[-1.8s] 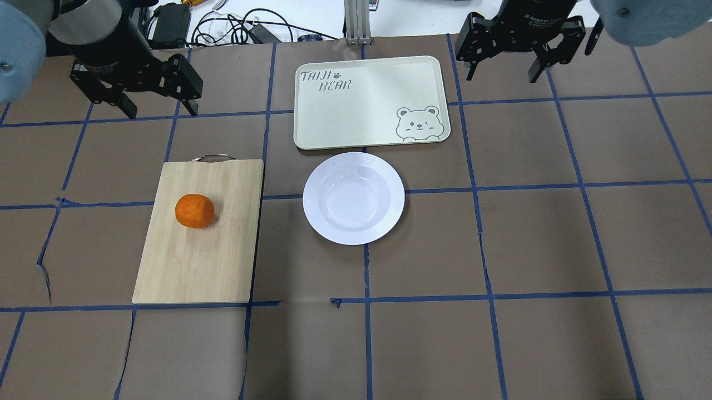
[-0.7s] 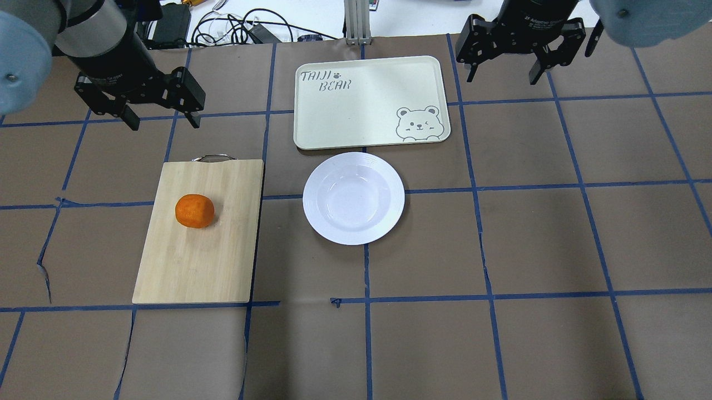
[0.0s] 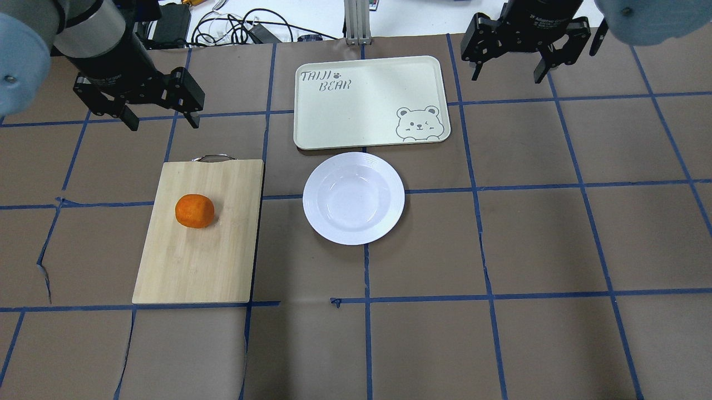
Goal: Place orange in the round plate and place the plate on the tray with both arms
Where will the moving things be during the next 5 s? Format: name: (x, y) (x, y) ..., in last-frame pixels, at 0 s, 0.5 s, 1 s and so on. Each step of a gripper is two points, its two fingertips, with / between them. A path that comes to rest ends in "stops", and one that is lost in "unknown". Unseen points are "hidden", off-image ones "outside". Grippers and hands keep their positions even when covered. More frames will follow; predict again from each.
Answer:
orange: (195, 211) (195, 211) (195, 211) (195, 211) (195, 211) (195, 211) (195, 211) (195, 209) (194, 197) (221, 175) (287, 162)
robot's left gripper: (139, 127)/(194, 124) (138, 127)/(194, 124) (137, 125)/(193, 122) (135, 134)/(189, 130) (133, 160)/(182, 152) (146, 195)/(190, 183) (163, 211)/(204, 198) (179, 221)/(217, 210) (182, 213)/(214, 203) (203, 184)/(235, 169) (283, 174)/(311, 154)

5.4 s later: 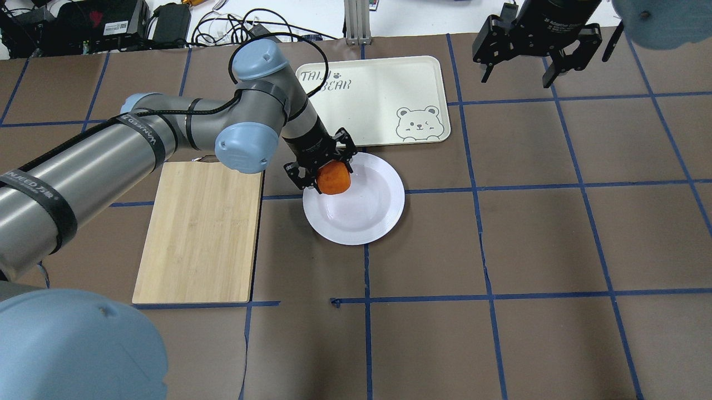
orange: (333, 177) (351, 183) (340, 194) (347, 190) (348, 193) (350, 190) (350, 190) (348, 191) (345, 189) (343, 184) (335, 152)
white round plate: (354, 198) (354, 198) (354, 198) (354, 198) (354, 198) (354, 198) (354, 198) (353, 198) (349, 196) (352, 187) (354, 153)
robot's left gripper: (321, 189)/(349, 171) (331, 187)/(365, 166) (279, 150)/(318, 134) (221, 133)/(262, 118) (187, 126)/(229, 109) (171, 135)/(218, 123) (162, 139)/(211, 134) (158, 146)/(208, 140) (153, 146)/(204, 140) (154, 151)/(205, 144) (155, 154)/(206, 146)
robot's right gripper: (485, 78)/(542, 83) (489, 77)/(545, 83) (478, 83)/(530, 91) (434, 99)/(476, 112) (387, 150)/(424, 161) (377, 173)/(411, 184) (375, 188)/(408, 199) (369, 196)/(396, 204) (375, 201)/(386, 204) (381, 190)/(385, 192) (384, 156)/(387, 157)

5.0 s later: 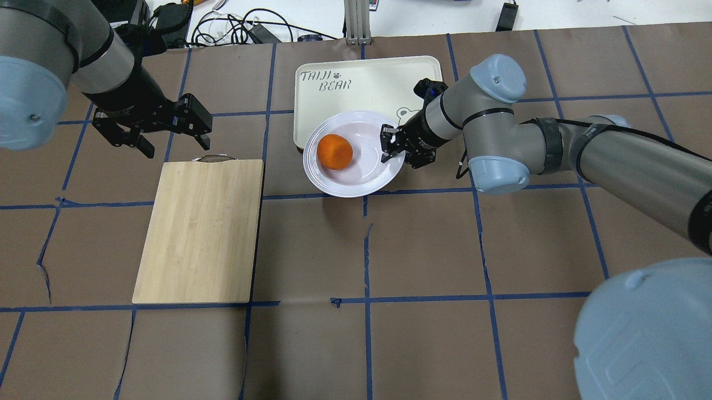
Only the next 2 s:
orange: (335, 152) (341, 107) (353, 97) (357, 98) (366, 94)
white round plate: (354, 153) (360, 106) (371, 93) stops
robot's right gripper: (384, 156)/(387, 157) (388, 105)/(391, 107) (398, 99)/(400, 100) (401, 95)/(411, 101) (414, 78)/(448, 91)

